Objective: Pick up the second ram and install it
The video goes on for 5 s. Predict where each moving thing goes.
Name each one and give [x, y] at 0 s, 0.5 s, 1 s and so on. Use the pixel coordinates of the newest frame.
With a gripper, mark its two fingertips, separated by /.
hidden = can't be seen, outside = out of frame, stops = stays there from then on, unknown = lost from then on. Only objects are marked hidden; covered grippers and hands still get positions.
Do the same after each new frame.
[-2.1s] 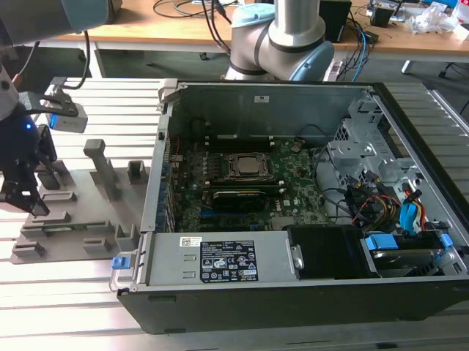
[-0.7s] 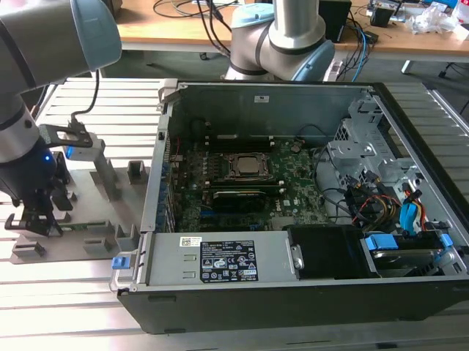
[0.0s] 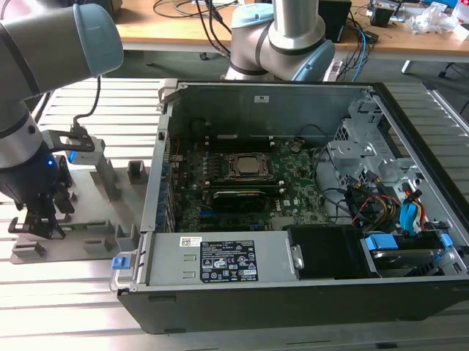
green RAM stick: [65, 227] [65, 227] [65, 227] [65, 227] [65, 228] [65, 230] [65, 230] [64, 229] [62, 227] [59, 223] [56, 219]
gripper: [70, 221]/[63, 244] [72, 223]/[64, 246] [73, 225]/[66, 248] [74, 227]/[67, 249] [74, 227]/[67, 249] [72, 235]/[70, 241] [71, 237]/[71, 239] [71, 237]/[70, 238] [68, 233]/[68, 235] [65, 229]/[65, 231] [63, 226]/[63, 228]

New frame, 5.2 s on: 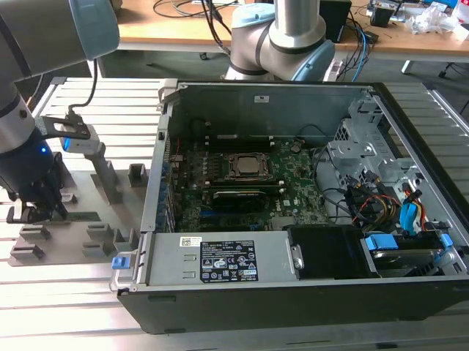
green RAM stick: [55, 217] [52, 212] [49, 207] [45, 202] [43, 199] [40, 196] [38, 193] [38, 191] [38, 190] stops
gripper: [63, 224]/[62, 226] [60, 219]/[59, 221] [57, 214]/[56, 216] [53, 210]/[53, 212] [52, 207]/[51, 209] [50, 205]/[49, 207] [48, 202]/[47, 204] [48, 200]/[47, 202] stops

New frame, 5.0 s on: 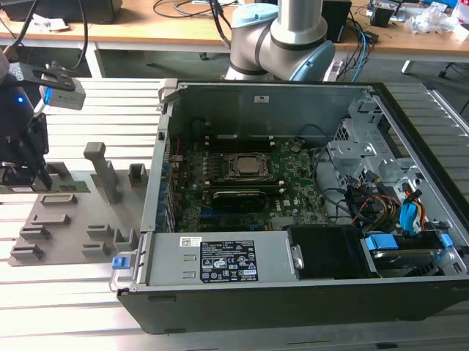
green RAM stick: [38, 187] [37, 185] [35, 181] [32, 177] [28, 172] [25, 167] [20, 159] [15, 151] [16, 146] [24, 146] [32, 146]
gripper: [48, 197]/[47, 199] [48, 196]/[47, 198] [44, 190]/[43, 192] [42, 186]/[41, 188] [38, 182]/[37, 184] [35, 177]/[34, 179] [31, 171]/[30, 173] [25, 163]/[24, 165] [22, 159]/[21, 161] [26, 159]/[25, 161] [34, 159]/[33, 161]

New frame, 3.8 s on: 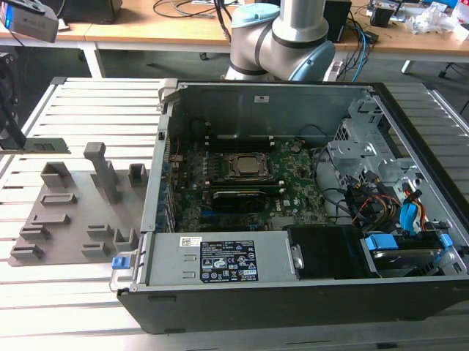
green RAM stick: [12, 146] [21, 146] [29, 146] [37, 146] [45, 146] [53, 146] [68, 145] [83, 145] [102, 144] [121, 144] [139, 144]
gripper: [22, 160]/[21, 161] [23, 159]/[22, 161] [30, 159]/[29, 161] [40, 159]/[39, 161] [53, 158]/[53, 160] [60, 158]/[59, 160] [79, 158]/[78, 160] [91, 156]/[90, 158] [108, 155]/[108, 157] [125, 155]/[125, 157] [142, 155]/[142, 157]

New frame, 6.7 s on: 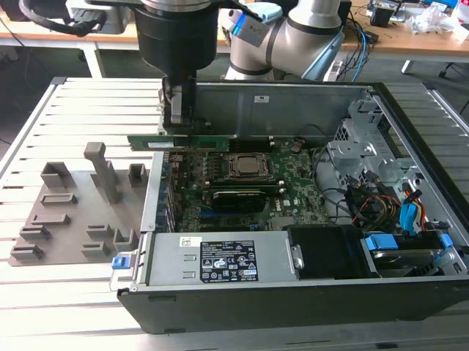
green RAM stick: [179, 143] [200, 142] [220, 140] [241, 139] [250, 138] [262, 137] [269, 137] [269, 138] [268, 140] [267, 145] [267, 148]
gripper: [183, 153]/[183, 155] [202, 153]/[202, 154] [218, 152]/[218, 154] [242, 147]/[242, 149] [252, 145]/[252, 146] [263, 145]/[264, 146] [269, 144]/[270, 146] [270, 144]/[270, 146] [269, 147]/[270, 148] [268, 150]/[269, 152] [268, 154]/[268, 156]

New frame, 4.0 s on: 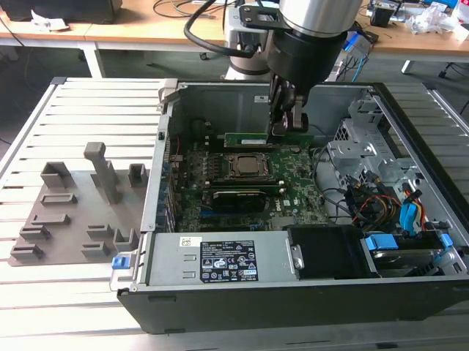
green RAM stick: [268, 140] [267, 145] [267, 148] [266, 149] [266, 151] [266, 152] [266, 154] [265, 155] stops
gripper: [269, 147]/[270, 148] [268, 150]/[269, 152] [268, 154]/[268, 156] [267, 155]/[268, 157] [267, 156]/[268, 158] [267, 158]/[267, 159] [267, 160]/[267, 161] [267, 161]/[267, 163] stops

